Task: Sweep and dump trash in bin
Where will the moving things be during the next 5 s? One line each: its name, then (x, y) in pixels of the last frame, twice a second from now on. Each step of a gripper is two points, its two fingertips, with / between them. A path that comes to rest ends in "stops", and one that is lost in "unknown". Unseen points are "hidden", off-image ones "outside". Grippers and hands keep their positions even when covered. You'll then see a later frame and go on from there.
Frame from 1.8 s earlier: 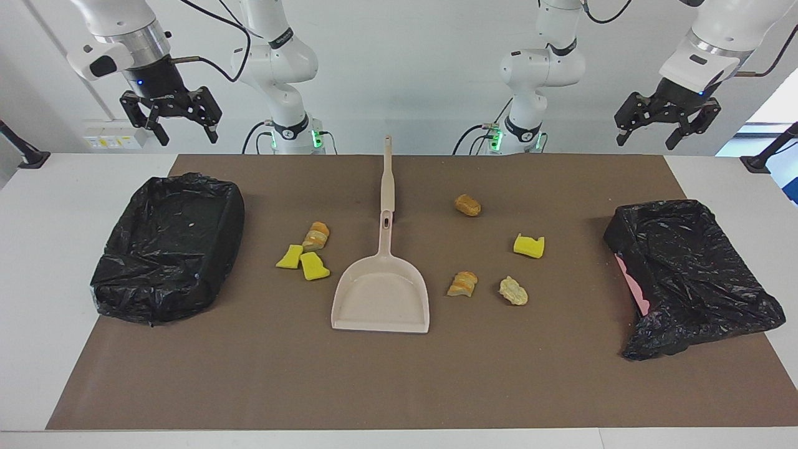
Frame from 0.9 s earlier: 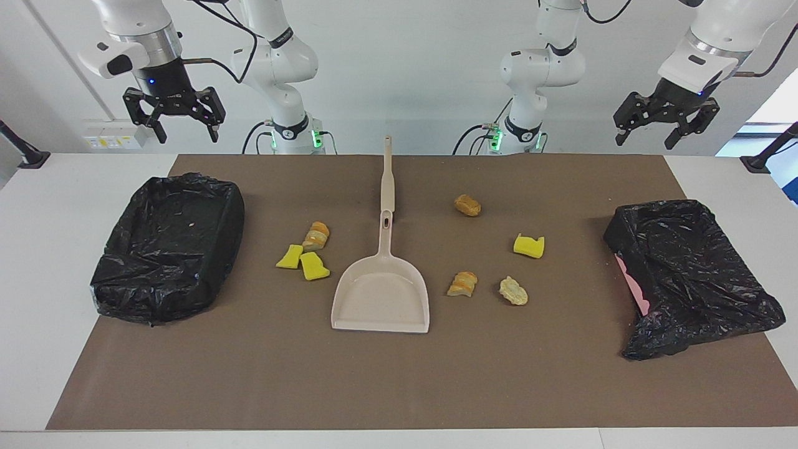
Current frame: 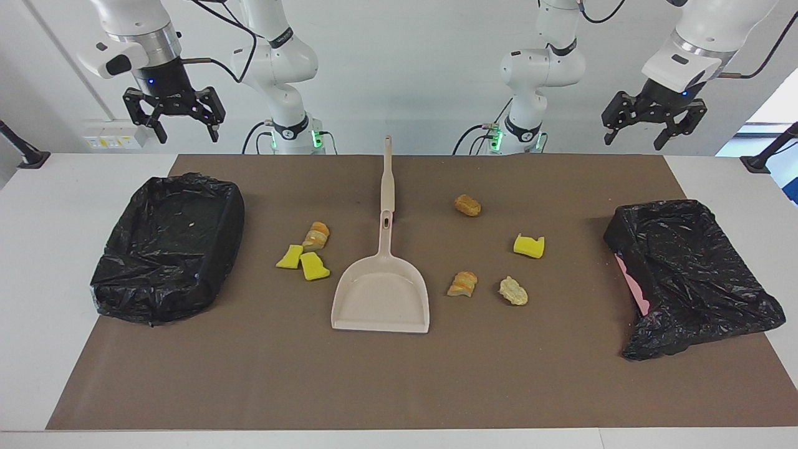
robot's left gripper: (610, 142)/(656, 146) (573, 138)/(619, 146) (506, 124)/(546, 133) (439, 137)/(476, 143) (402, 144)/(435, 149) (377, 155)/(406, 158) (374, 156)/(402, 158) (374, 154)/(398, 156) (374, 153)/(397, 155) (379, 153)/(391, 154) (388, 152)/(396, 152)

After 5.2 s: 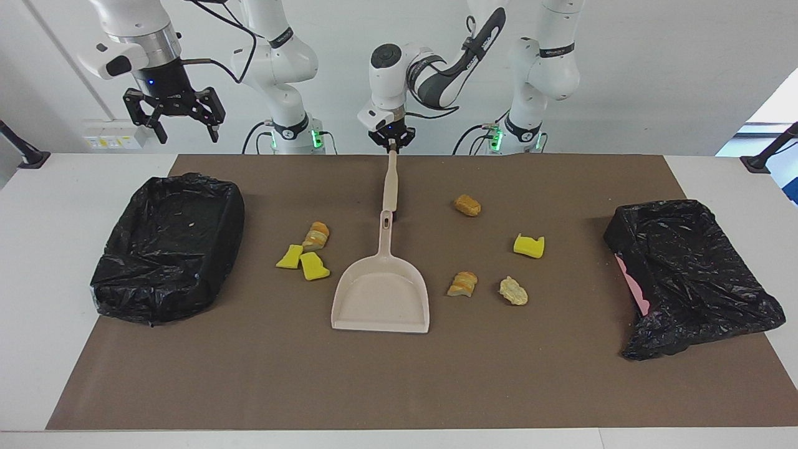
beige hand brush: (391, 180) (424, 178) (492, 196) (544, 202) (554, 204) (527, 217) (512, 223) (491, 184) (464, 173) (454, 195) (466, 229)
beige dustpan: (380, 287) (380, 287) (380, 287) (380, 287) (380, 287) (380, 287) (380, 287) (385, 289) (373, 283) (374, 277) (390, 265)
brown bread roll: (468, 205) (468, 205) (468, 205) (468, 205) (468, 205) (468, 205) (468, 205) (468, 205) (468, 205) (469, 214) (475, 251)
yellow sponge piece: (529, 246) (529, 246) (529, 246) (529, 246) (529, 246) (519, 252) (504, 258) stops
robot's left gripper: (396, 147)/(404, 147) (438, 148)/(446, 147) (494, 163)/(503, 161) (525, 166)/(533, 162) (503, 182)/(509, 177) (478, 203)/(484, 198) (478, 178)/(485, 173) (455, 158)/(461, 151) (424, 164)/(427, 157) (418, 191)/(419, 184) (430, 224)/(431, 216)
robot's right gripper: (166, 141)/(214, 140) (190, 147)/(236, 145) (281, 200)/(322, 198) (351, 245)/(387, 244) (367, 241)/(400, 239) (365, 238)/(398, 236) (372, 237)/(397, 235) (374, 237)/(386, 235) (333, 235)/(343, 229) (315, 259)/(320, 249) (334, 260)/(336, 250)

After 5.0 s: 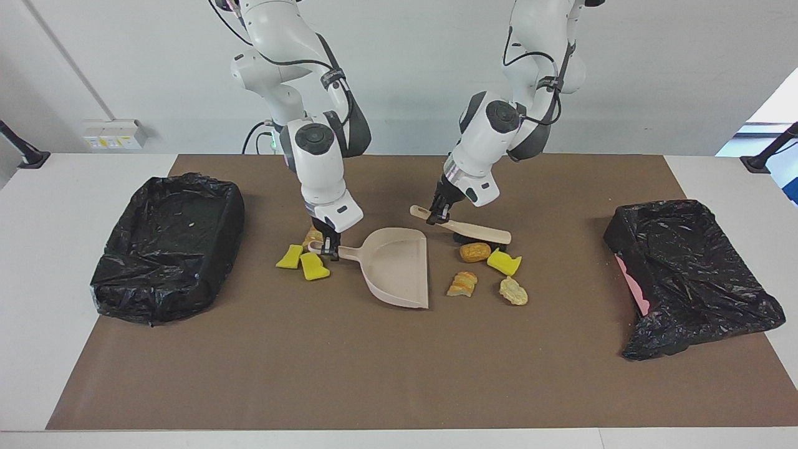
beige hand brush: (466, 229) (467, 231) (487, 218) (537, 252) (518, 259) (465, 242) (418, 223) (444, 231) (471, 204) (455, 195) (429, 190)
beige dustpan: (390, 264) (391, 254) (398, 249) (403, 251) (404, 251) (404, 251) (404, 251) (404, 251) (398, 249) (361, 244) (364, 232)
brown bread roll: (475, 252) (473, 259) (474, 259) (474, 259) (469, 258) (434, 248) (399, 233) (402, 232) (395, 231) (358, 224) (358, 215)
yellow sponge piece: (504, 262) (503, 267) (504, 268) (504, 268) (496, 266) (449, 247) (413, 205) (414, 207) (416, 207) (410, 219) (410, 218)
orange striped croissant piece: (463, 284) (463, 284) (463, 284) (463, 284) (460, 285) (437, 286) (403, 271) (403, 270) (399, 268) (363, 264) (368, 251)
pale yellow bread chunk: (512, 291) (512, 291) (512, 291) (512, 291) (505, 289) (453, 276) (409, 248) (417, 247) (412, 246) (375, 239) (377, 227)
robot's left gripper: (430, 224)/(431, 216) (429, 210)/(433, 203) (456, 191)/(463, 186) (514, 214)/(522, 211) (506, 221)/(515, 220) (458, 201)/(467, 202) (426, 184)/(435, 186) (456, 183)/(465, 184) (452, 164)/(461, 162) (426, 163)/(433, 159) (400, 161)/(407, 158)
robot's right gripper: (335, 259)/(336, 250) (339, 243)/(341, 233) (345, 242)/(347, 232) (351, 240)/(354, 230) (352, 239)/(355, 229) (352, 239)/(355, 229) (352, 239)/(355, 229) (352, 239)/(355, 230) (344, 243)/(346, 233) (301, 241)/(303, 231) (311, 232)/(312, 222)

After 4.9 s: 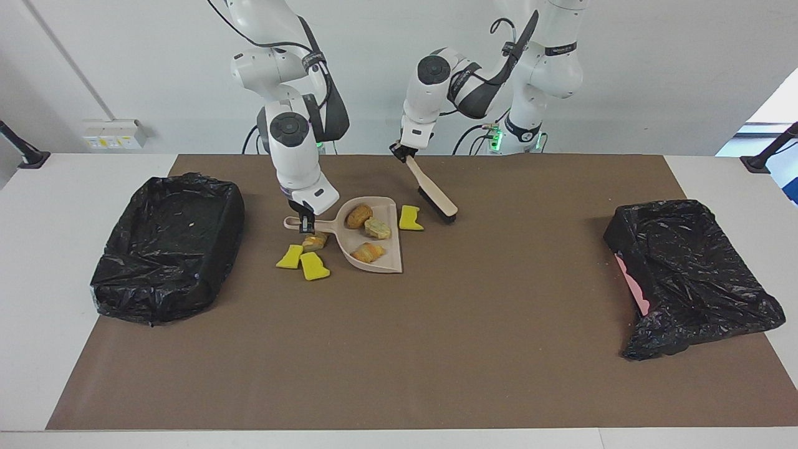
beige hand brush: (430, 190) (417, 193) (387, 190) (381, 189) (389, 178) (413, 169) (414, 161) (410, 163) stops
beige dustpan: (364, 233) (367, 228) (367, 228) (367, 228) (367, 228) (354, 236) (348, 237) (237, 211) (161, 197) (139, 198) (137, 192)
brown bread roll: (358, 216) (362, 211) (361, 211) (360, 211) (361, 211) (351, 218) (347, 216) (247, 189) (177, 175) (161, 177) (169, 173)
yellow sponge piece: (410, 218) (408, 218) (388, 218) (390, 216) (391, 216) (382, 223) (379, 223) (273, 202) (201, 192) (189, 194) (202, 192)
orange striped croissant piece: (368, 252) (370, 246) (371, 247) (372, 247) (372, 247) (356, 255) (349, 256) (224, 228) (141, 212) (132, 214) (156, 208)
pale yellow bread chunk: (377, 228) (379, 223) (373, 224) (372, 224) (372, 224) (360, 232) (355, 232) (245, 206) (172, 194) (162, 196) (173, 190)
robot's left gripper: (402, 161)/(409, 157) (389, 163)/(396, 160) (366, 155)/(374, 154) (359, 152)/(367, 152) (374, 138)/(382, 137) (401, 133)/(409, 132) (399, 125)/(407, 125) (399, 130)/(407, 129) (398, 136)/(406, 136) (392, 149)/(418, 149) (421, 192)/(454, 191)
robot's right gripper: (311, 234)/(311, 224) (316, 227)/(316, 217) (315, 227)/(316, 218) (315, 227)/(316, 218) (315, 227)/(316, 218) (301, 231)/(303, 221) (265, 206)/(270, 197) (155, 171)/(167, 164) (94, 157)/(107, 150) (72, 160)/(82, 152) (61, 162)/(70, 154)

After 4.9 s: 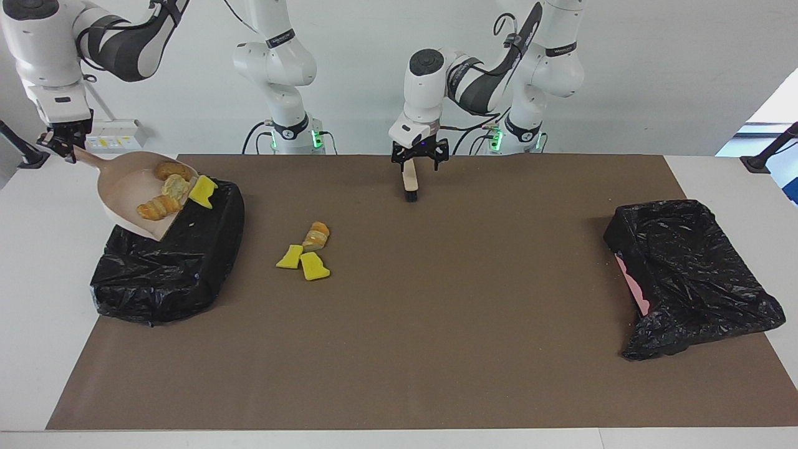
beige dustpan: (141, 192) (127, 192) (117, 193) (120, 193) (120, 179) (139, 176) (201, 202) (297, 245) (338, 263) (390, 286) (425, 303)
brown bread roll: (172, 172) (161, 174) (156, 178) (178, 189) (186, 191) (192, 192) hidden (192, 192) stops
orange striped croissant piece: (158, 207) (150, 210) (146, 213) (160, 216) (171, 213) (180, 211) hidden (180, 211) stops
pale yellow bread chunk: (176, 190) (167, 191) (163, 195) (179, 214) (180, 227) (181, 237) hidden (181, 237) stops
robot's left gripper: (409, 179)/(441, 178) (464, 208)/(501, 206) (525, 194)/(566, 193) (581, 157)/(625, 160) (606, 150)/(649, 153) (617, 145)/(661, 149) (615, 142)/(660, 147) stops
robot's right gripper: (67, 161)/(76, 153) (53, 164)/(62, 155) (42, 160)/(50, 151) (41, 164)/(46, 154) (24, 142)/(31, 133) (66, 130)/(76, 123) (176, 160)/(189, 155) (273, 191)/(287, 188) (351, 223)/(364, 221) (400, 238)/(413, 237) (411, 250)/(423, 249)

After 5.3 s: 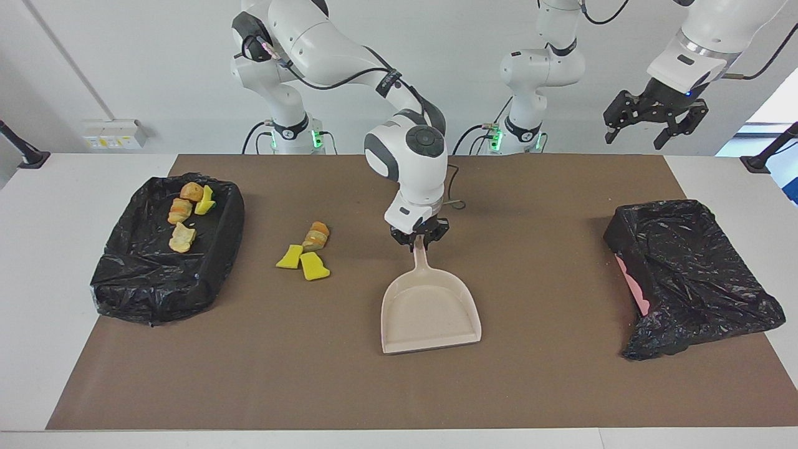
beige hand brush: hidden hidden (408, 165) (408, 165) (408, 165) (408, 165) (408, 165) (408, 165) (408, 165) (398, 167) (364, 173)
beige dustpan: (429, 306) (426, 303) (426, 303) (426, 303) (426, 303) (426, 303) (426, 303) (426, 303) (426, 303) (435, 297) (431, 274)
robot's left gripper: (610, 140)/(656, 145) (604, 144)/(651, 150) (544, 174)/(588, 180) (481, 203)/(521, 206) (430, 232)/(467, 232) (418, 246)/(453, 245) (406, 254)/(440, 252) (405, 251)/(436, 250) (419, 256)/(433, 255) (430, 250)/(443, 250) (447, 223)/(458, 227)
robot's right gripper: (409, 250)/(426, 248) (393, 216)/(428, 213) (391, 155)/(424, 152) (388, 134)/(417, 131) (392, 142)/(419, 138) (391, 142)/(417, 138) (393, 142)/(416, 139) (396, 144)/(411, 142) (401, 145)/(409, 144) (394, 145)/(402, 144) (349, 153)/(357, 153)

